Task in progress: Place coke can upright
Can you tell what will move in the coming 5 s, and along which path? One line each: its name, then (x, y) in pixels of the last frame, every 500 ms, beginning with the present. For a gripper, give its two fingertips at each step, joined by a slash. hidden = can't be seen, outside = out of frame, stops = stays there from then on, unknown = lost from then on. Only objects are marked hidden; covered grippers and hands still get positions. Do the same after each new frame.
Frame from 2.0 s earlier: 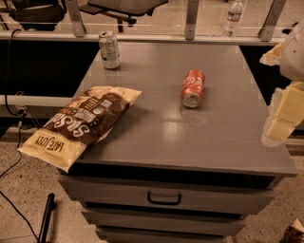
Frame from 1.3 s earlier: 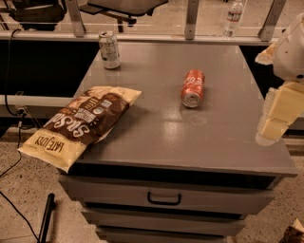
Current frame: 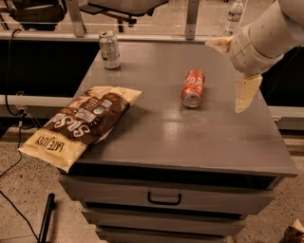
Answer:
robot gripper: (206, 43)/(238, 111) (200, 48)/(240, 110) (193, 53)/(242, 109) (186, 60)/(243, 106) (179, 72)/(241, 100) (171, 83)/(237, 97) (163, 90)/(228, 98) (170, 96)/(217, 101) (179, 99)/(210, 102) (175, 97)/(201, 100) (175, 97)/(201, 101)

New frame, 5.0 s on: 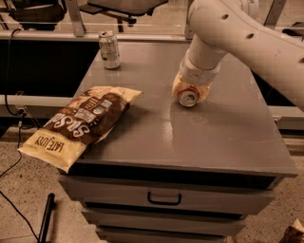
red coke can: (191, 88) (202, 81) (209, 77) (208, 81) (206, 86) (204, 86) (204, 84) (205, 84) (206, 89) (211, 104) (211, 109)
robot gripper: (175, 97)/(201, 101) (181, 83)/(207, 99) (186, 73)/(211, 97) (187, 73)/(208, 103) (186, 75)/(203, 107) (186, 74)/(198, 104) (191, 69)/(191, 97) (196, 66)/(190, 94) (199, 68)/(190, 96) (205, 83)/(194, 109) (206, 90)/(195, 112)

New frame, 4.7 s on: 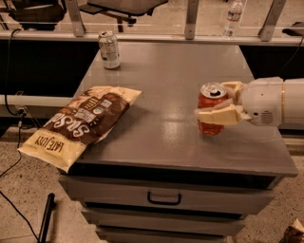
red coke can: (212, 109) (210, 109) (207, 110) (207, 110) (209, 107) (211, 104) (210, 104) (207, 108) (205, 112) stops
robot gripper: (207, 88)/(195, 113) (206, 90)/(196, 111) (206, 92)/(196, 110) (206, 93)/(197, 108) (208, 90)/(198, 107) (210, 88)/(199, 105) (208, 87)/(198, 107) (204, 89)/(194, 115) (203, 88)/(197, 129) (205, 87)/(205, 141) (210, 93)/(211, 144)

